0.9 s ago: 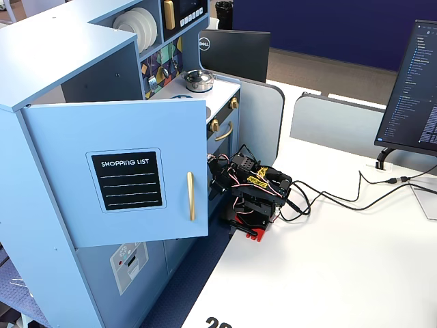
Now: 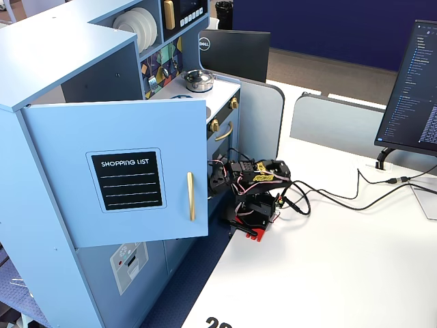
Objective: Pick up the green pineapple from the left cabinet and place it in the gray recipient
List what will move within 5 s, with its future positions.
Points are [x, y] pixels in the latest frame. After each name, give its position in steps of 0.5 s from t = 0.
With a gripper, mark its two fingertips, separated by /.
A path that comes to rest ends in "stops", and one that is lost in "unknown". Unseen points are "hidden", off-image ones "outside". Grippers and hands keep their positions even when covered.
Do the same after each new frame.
black robot gripper: [184, 192]/[184, 196] [161, 171]/[163, 181] [150, 165]/[153, 182] [134, 169]/[137, 180] [142, 169]/[144, 178] [156, 152]/[156, 160] [164, 124]/[161, 131] [170, 104]/[165, 112] [174, 115]/[165, 126] [183, 140]/[180, 146] [186, 174]/[185, 178]

